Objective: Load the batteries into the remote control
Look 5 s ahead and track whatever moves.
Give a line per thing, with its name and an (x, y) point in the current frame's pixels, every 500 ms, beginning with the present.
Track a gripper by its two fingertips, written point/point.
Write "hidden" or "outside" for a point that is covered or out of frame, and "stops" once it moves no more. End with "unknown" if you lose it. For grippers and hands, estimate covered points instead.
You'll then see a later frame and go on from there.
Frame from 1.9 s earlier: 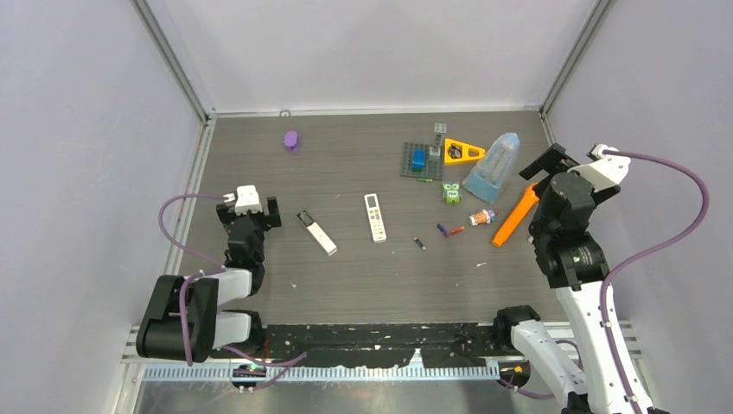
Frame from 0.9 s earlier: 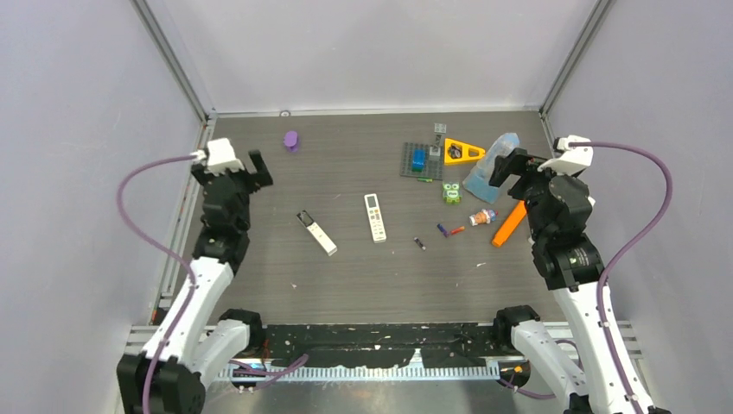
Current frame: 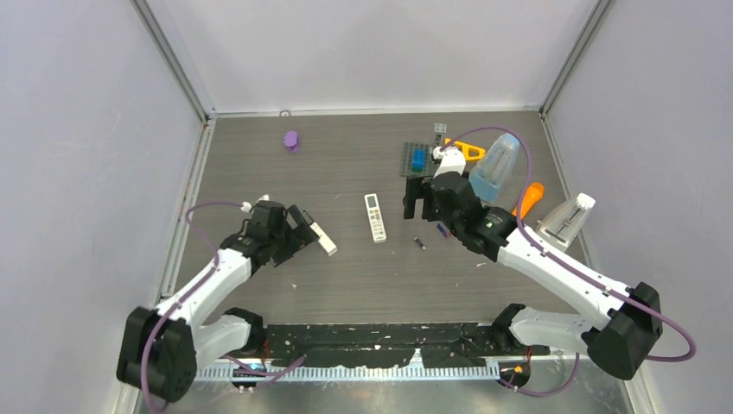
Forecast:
slim white remote control: (317, 232) (317, 232) (313, 236) (330, 199) (338, 182) (342, 180) (350, 194) (355, 215) (346, 214) (343, 215) (342, 218)
white battery cover: (321, 237) (321, 237) (315, 239) (333, 201) (340, 183) (342, 180) (350, 194) (355, 215) (346, 214) (343, 215) (342, 218)
robot's left gripper: (292, 252)/(316, 235) (303, 234)/(325, 216) (312, 235)/(316, 232) (331, 203)/(336, 199) (345, 176)/(346, 176) (347, 177)/(348, 180) (322, 188)/(335, 211) (331, 205)/(337, 231) (340, 211)/(340, 227) stops
robot's right gripper: (406, 200)/(441, 197) (410, 203)/(445, 202) (409, 206)/(443, 203) (371, 217)/(396, 208) (344, 208)/(359, 198) (342, 210)/(346, 205) (366, 224)/(370, 213) (374, 239)/(376, 226) (367, 238)/(368, 223) (364, 240)/(366, 226) (364, 243)/(365, 230)

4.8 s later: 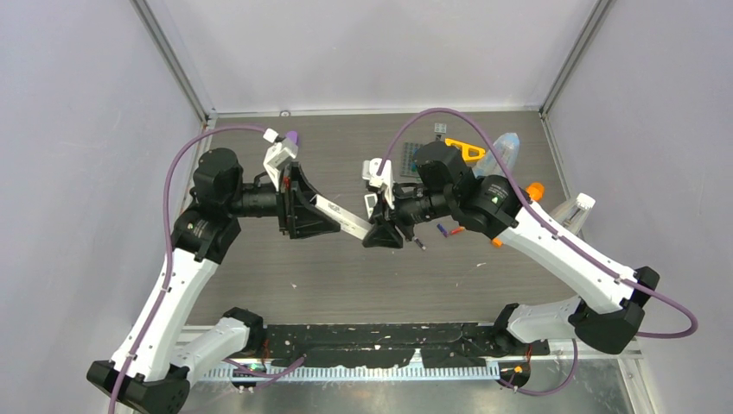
slim white remote control: (342, 217) (340, 220) (338, 219) (338, 218) (339, 217) (339, 220) (334, 221) (327, 202) (328, 196) (332, 194) (334, 194)
white battery cover: (342, 217) (340, 220) (338, 219) (338, 218) (339, 217) (339, 220) (334, 220) (327, 200) (328, 194) (332, 193) (335, 192)
robot's left gripper: (340, 212)/(341, 225) (340, 216)/(340, 231) (339, 217)/(339, 229) (339, 216)/(339, 232) (340, 215)/(341, 224) (339, 220)/(340, 230) (328, 208)/(331, 223) (322, 190)/(327, 204) (325, 190)/(329, 203) (324, 186)/(328, 200) (322, 180)/(327, 192)
robot's right gripper: (364, 242)/(365, 228) (364, 244)/(365, 230) (360, 244)/(362, 231) (360, 243)/(362, 229) (361, 243)/(362, 229) (360, 244)/(372, 212) (349, 198)/(362, 192) (346, 197)/(351, 200) (347, 188)/(348, 194) (349, 183)/(348, 185) (359, 178)/(357, 184)

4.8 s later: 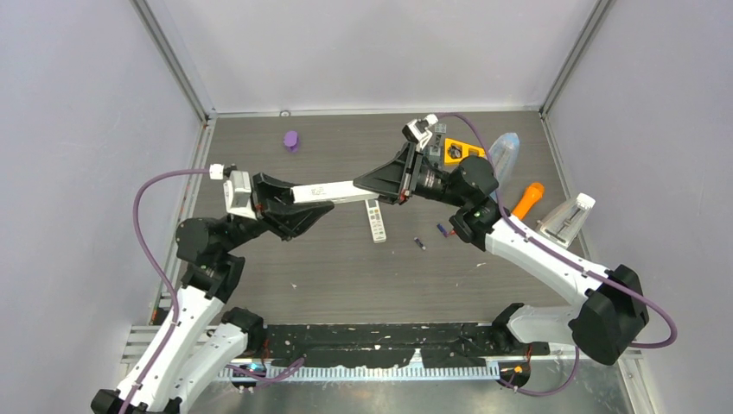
slim white remote control: (334, 193) (334, 194) (334, 195) (334, 196) (332, 198) (330, 208) (331, 218) (337, 221) (342, 225) (340, 235) (335, 229)
white battery cover: (334, 192) (335, 193) (335, 193) (336, 192) (337, 190) (350, 185) (381, 188) (389, 191) stops
robot's left gripper: (326, 187)/(330, 199) (320, 178)/(326, 188) (324, 187)/(330, 198) (327, 193)/(333, 204) (326, 194)/(332, 204) (326, 206)/(332, 214) (329, 217)/(335, 223) (333, 220)/(339, 226) (343, 221)/(347, 229) (343, 235)/(344, 246) (341, 217)/(344, 242)
robot's right gripper: (355, 181)/(353, 185) (362, 185)/(366, 191) (364, 184)/(370, 189) (364, 187)/(369, 190) (368, 186)/(368, 186) (380, 177)/(380, 177) (406, 190)/(406, 190) (405, 192)/(427, 203) (370, 222)/(388, 201) (355, 254)/(360, 227) (349, 251)/(351, 240)

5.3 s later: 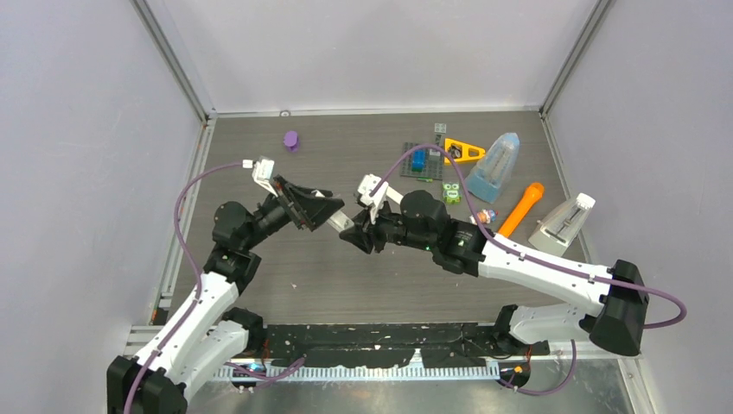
slim white remote control: (332, 213) (338, 199) (336, 202) (340, 218) (341, 222) (340, 223) (341, 224) (341, 224) (343, 222) (345, 215) (343, 205)
blue-purple battery: hidden hidden hidden hidden hidden hidden (442, 230) (442, 230) (440, 232) hidden (359, 209)
robot's left gripper: (332, 193)/(343, 200) (338, 196)/(344, 191) (338, 199)/(342, 198) (343, 212)/(346, 214) (344, 216)/(347, 218) (344, 217)/(347, 220) (344, 218)/(347, 221) (344, 218)/(348, 220) (346, 217)/(349, 219) (346, 209)/(348, 209) (345, 197)/(345, 196)
robot's right gripper: (342, 233)/(348, 223) (343, 219)/(352, 211) (338, 224)/(365, 202) (391, 220)/(412, 212) (407, 252)/(423, 246) (415, 244)/(430, 239) (428, 228)/(443, 226) (434, 227)/(449, 225) (439, 231)/(442, 231) (409, 210)/(412, 209) (360, 210)/(363, 208)

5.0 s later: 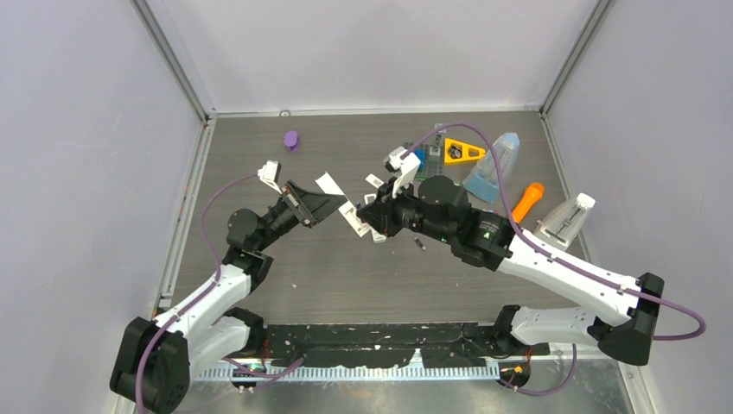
blue-purple battery: (359, 209) (353, 214) (350, 218) hidden (349, 218) (348, 217) stops
robot's left gripper: (345, 197)/(344, 196) (342, 199)/(341, 198) (341, 200)/(341, 198) (341, 201)/(341, 199) (340, 199)/(340, 198) (336, 193)/(335, 192) (335, 191)/(334, 190) (335, 192)/(333, 191) (334, 194)/(333, 192) (333, 193)/(332, 191) (330, 189)/(328, 186)
robot's right gripper: (359, 211)/(362, 209) (350, 216)/(353, 214) (348, 221)/(352, 218) (343, 229)/(356, 215) (342, 204)/(371, 194) (334, 206)/(360, 211) (336, 205)/(351, 210) (337, 204)/(349, 208) (338, 206)/(352, 208) (331, 207)/(350, 213) (331, 207)/(342, 210)

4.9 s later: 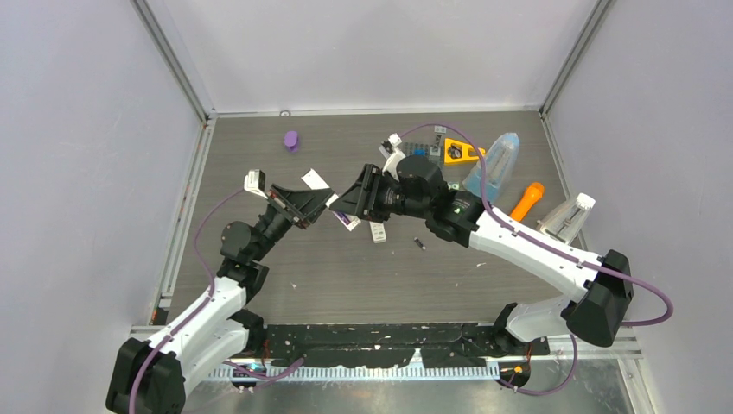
slim white remote control: (331, 200) (329, 198) (329, 198) (334, 209) (339, 219) (342, 220) (342, 214) (345, 218) (350, 220) stops
blue-purple battery: (342, 217) (341, 215) (341, 215) (342, 227) (344, 236) (346, 236) (346, 230) (349, 233) (353, 234) stops
red-orange battery: hidden hidden hidden hidden (457, 230) (457, 230) (457, 230) (436, 226) hidden hidden hidden
robot's left gripper: (332, 190)/(330, 188) (329, 188)/(327, 185) (327, 186)/(325, 183) (334, 201)/(334, 200) (339, 212)/(341, 211) (343, 212)/(345, 211) (342, 205)/(344, 203) (345, 209)/(347, 208) (354, 212)/(355, 209) stops
robot's right gripper: (332, 208)/(344, 212) (331, 207)/(341, 210) (330, 204)/(351, 211) (404, 183)/(428, 192) (458, 225)/(482, 236) (454, 227)/(471, 235) (455, 226)/(467, 232) (444, 229)/(445, 230) (378, 205)/(380, 204) (371, 221)/(373, 220) (367, 227)/(369, 226)

